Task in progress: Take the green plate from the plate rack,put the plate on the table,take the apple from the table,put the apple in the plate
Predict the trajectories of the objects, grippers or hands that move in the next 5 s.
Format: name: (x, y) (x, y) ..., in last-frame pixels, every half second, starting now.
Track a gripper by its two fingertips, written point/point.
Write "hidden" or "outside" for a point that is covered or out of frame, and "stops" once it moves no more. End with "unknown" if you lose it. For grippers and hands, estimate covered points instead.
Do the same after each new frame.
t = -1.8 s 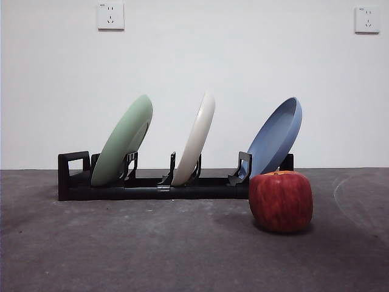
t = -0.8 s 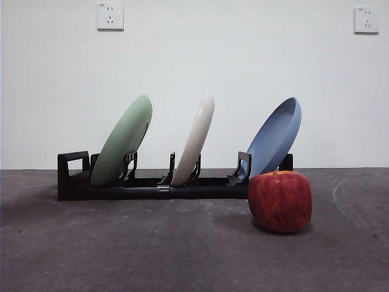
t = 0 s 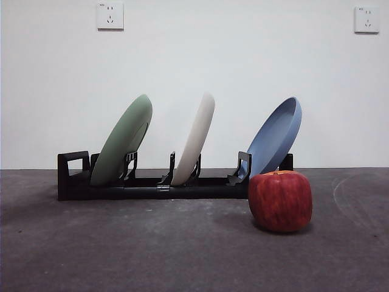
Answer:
green plate: (122, 141) (122, 141) (122, 141) (122, 141) (125, 134) hidden hidden (72, 48) (95, 151) (136, 205) (141, 223)
left gripper: outside (131, 72)/(163, 60) (125, 92)/(158, 84) (126, 109)/(159, 102) (145, 102)/(151, 102) outside outside outside (138, 131)/(146, 136) (185, 201)/(192, 207) (188, 236)/(201, 245)

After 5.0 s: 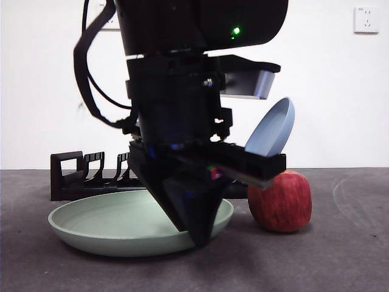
red apple: (280, 201) (280, 201) (280, 201) (280, 201) (280, 201) (279, 201) (244, 126) (165, 89) (138, 152) (147, 186) (149, 198)
left gripper: (188, 237)/(202, 246) (211, 46)/(240, 43) outside outside outside outside outside outside outside outside outside
right gripper: outside outside outside outside (250, 143)/(313, 156) (249, 185)/(304, 184) (219, 113)/(270, 117) (139, 71)/(193, 87) (111, 138)/(166, 142) (118, 176)/(175, 173) (118, 187)/(182, 186)

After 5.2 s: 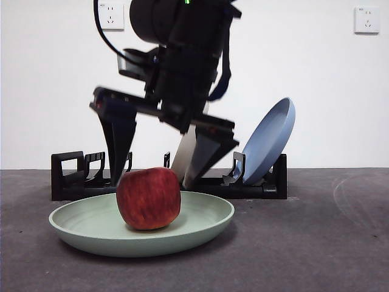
right gripper: (114, 185)/(186, 187) (133, 64)/(196, 78) outside outside outside outside outside outside outside outside outside

